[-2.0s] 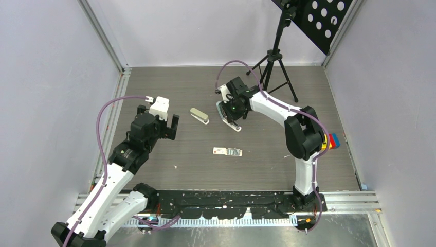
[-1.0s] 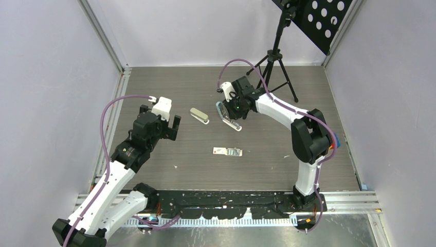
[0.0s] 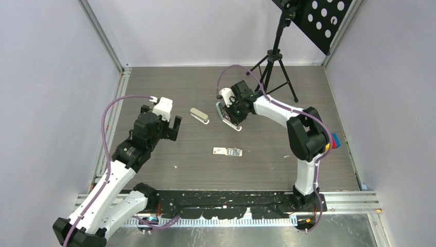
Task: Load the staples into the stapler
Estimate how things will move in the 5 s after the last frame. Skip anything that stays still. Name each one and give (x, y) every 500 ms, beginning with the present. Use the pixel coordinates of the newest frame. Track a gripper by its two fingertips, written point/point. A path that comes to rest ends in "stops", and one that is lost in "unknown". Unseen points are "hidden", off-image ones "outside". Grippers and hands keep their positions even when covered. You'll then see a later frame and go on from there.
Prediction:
robot's left gripper: (154, 118)/(176, 125) (154, 118)/(176, 125) (154, 118)/(176, 125) (154, 118)/(176, 125) (154, 118)/(176, 125) (155, 118)/(176, 125) (155, 118)/(176, 125) (158, 118)/(179, 126) (176, 118)/(196, 122) (192, 108)/(210, 111) (205, 102)/(220, 103)
robot's right gripper: (233, 122)/(234, 121) (233, 122)/(234, 120) (232, 121)/(234, 119) (232, 121)/(233, 120) (232, 121)/(234, 120) (232, 122)/(234, 121) (233, 124)/(235, 122) (233, 127)/(237, 122) (238, 133)/(244, 127) (235, 128)/(241, 124) (235, 128)/(238, 125)

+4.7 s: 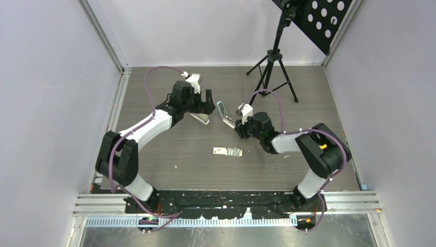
robot's left gripper: (197, 104)/(215, 107) (210, 103)/(223, 104) (224, 106)/(230, 107) (229, 112)/(235, 115) (228, 118)/(239, 123) (203, 102)/(219, 106) (171, 103)/(191, 110) (164, 107)/(185, 116) stops
robot's right gripper: (235, 128)/(240, 124) (235, 128)/(237, 126) (234, 128)/(237, 126) (234, 128)/(236, 126) (233, 130)/(236, 127) (235, 130)/(242, 125) (235, 123)/(242, 119) (231, 126)/(238, 122) (232, 128)/(236, 124) (231, 126)/(236, 122) (224, 117)/(228, 114)

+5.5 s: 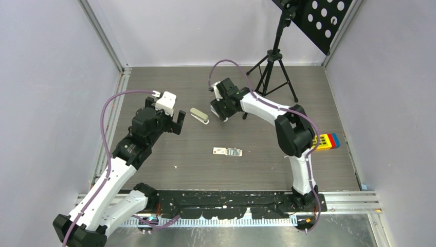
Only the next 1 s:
robot's left gripper: (162, 108)/(182, 117) (150, 109)/(173, 116) (125, 126)/(151, 127)
robot's right gripper: (222, 118)/(230, 112) (257, 100)/(277, 95) (305, 112)/(329, 119)

